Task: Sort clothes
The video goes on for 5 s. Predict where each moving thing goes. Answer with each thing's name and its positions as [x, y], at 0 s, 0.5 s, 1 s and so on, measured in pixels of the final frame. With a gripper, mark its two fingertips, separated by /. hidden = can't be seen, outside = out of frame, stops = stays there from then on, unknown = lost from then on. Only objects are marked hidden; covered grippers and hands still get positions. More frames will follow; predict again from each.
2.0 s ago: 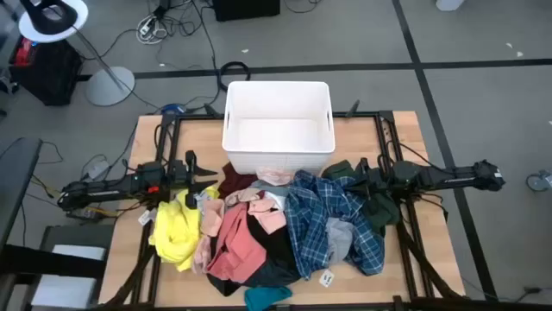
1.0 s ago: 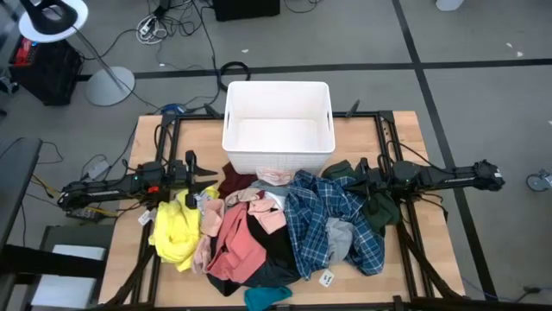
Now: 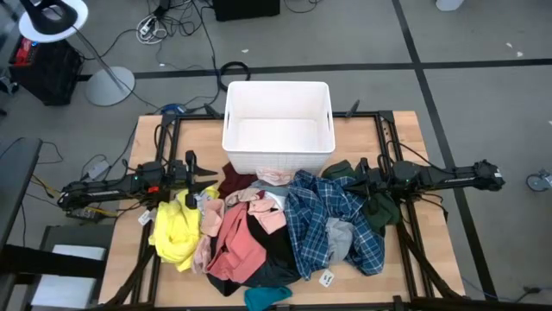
robot's right gripper: [342, 189]/[341, 188] [342, 189]/[341, 188] [342, 189]/[341, 188] [342, 189]/[341, 188] [342, 189]/[342, 188] [342, 189]/[341, 188] [341, 187]/[341, 187] [346, 172]/[346, 172] [355, 168]/[355, 168] [343, 176]/[343, 176] [331, 181]/[331, 174]

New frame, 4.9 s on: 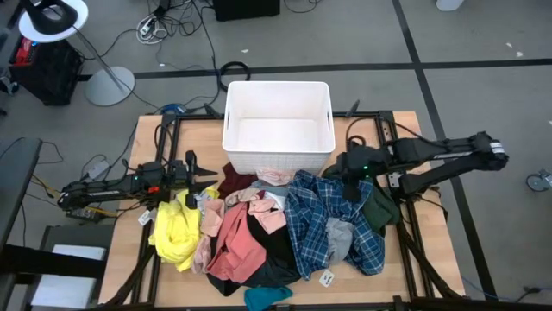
blue plaid shirt: [330, 221] [330, 221] [330, 221] [329, 219] [327, 213] [318, 196] [299, 169] [285, 150] [289, 163] [293, 176] [295, 181]
light grey cloth: [339, 238] [339, 238] [339, 238] [338, 237] [338, 238] [335, 247] [328, 265] [322, 279] stops
robot's right gripper: [333, 178]/[333, 174] [326, 190]/[327, 179] [321, 196]/[321, 191] [315, 189]/[315, 189] [312, 173]/[312, 173] [304, 127]/[304, 127] [286, 45]/[286, 45] [276, 53]/[276, 53] [273, 116]/[273, 116] [266, 132]/[269, 129] [267, 120]/[273, 114]

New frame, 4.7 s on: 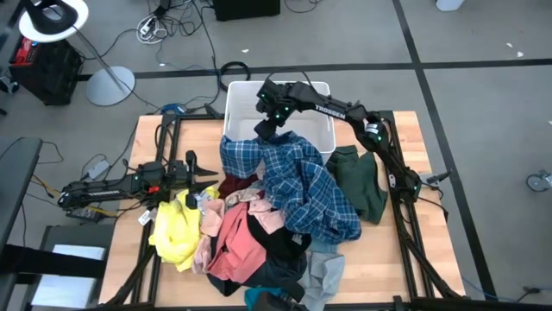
blue plaid shirt: [295, 181] [295, 181] [294, 181] [294, 180] [294, 180] [293, 180] [286, 159] [278, 133] [271, 114] [271, 123] [272, 131]
robot's right gripper: [265, 132]/[270, 127] [275, 113]/[281, 106] [303, 134]/[308, 124] [313, 166]/[320, 156] [308, 190]/[315, 181] [292, 195]/[298, 187] [289, 180]/[290, 180] [287, 116]/[287, 116] [296, 31]/[296, 31] [287, 79]/[287, 79] [288, 120]/[288, 120]

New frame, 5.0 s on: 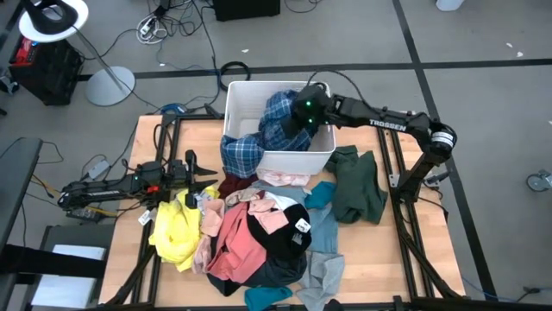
robot's right gripper: [288, 120]/[288, 120] [286, 128]/[290, 124] [289, 122]/[295, 115] [266, 140]/[269, 134] [256, 154]/[257, 147] [256, 150]/[256, 149] [257, 114]/[257, 114] [291, 111]/[291, 111] [284, 136]/[285, 135] [279, 124]/[285, 119] [289, 123]/[294, 117]

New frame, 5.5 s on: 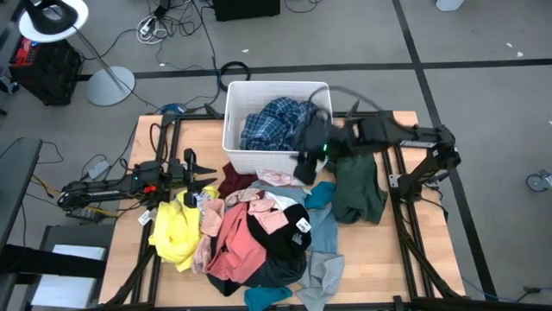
light pink sock: [268, 215] [268, 215] [267, 215] [265, 213] [265, 205] [269, 176] [278, 139] [284, 111] [283, 119] [282, 127] [282, 130]
robot's right gripper: [291, 158]/[295, 149] [281, 198]/[283, 189] [271, 214]/[272, 206] [267, 214]/[267, 211] [272, 196]/[272, 195] [271, 146]/[271, 146] [277, 68]/[277, 68] [282, 92]/[282, 92] [288, 124]/[291, 122] [299, 119]/[305, 113] [332, 141]/[339, 133]

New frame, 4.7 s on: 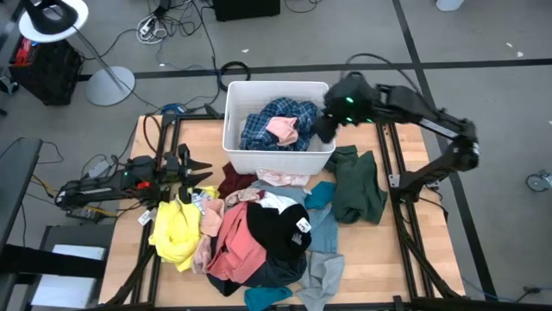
dusty beige-pink sock: [242, 196] [242, 196] [242, 196] [245, 195] [248, 188] [253, 160] [251, 125] hidden hidden hidden hidden
robot's left gripper: [213, 167]/[213, 174] [222, 179]/[222, 186] [236, 187]/[237, 194] [240, 192]/[241, 197] [246, 191]/[246, 191] [248, 151]/[248, 151] [247, 107]/[247, 107] [246, 113]/[249, 119] [246, 113]/[250, 120] [251, 105]/[255, 112] [256, 90]/[260, 96]
robot's right gripper: [317, 120]/[323, 113] [337, 161]/[344, 153] [327, 195]/[333, 187] [326, 206]/[330, 198] [324, 204]/[329, 196] [324, 204]/[329, 196] [324, 204]/[329, 196] [324, 204]/[329, 196] [324, 209]/[328, 200] [326, 229]/[328, 220] [323, 234]/[326, 225]

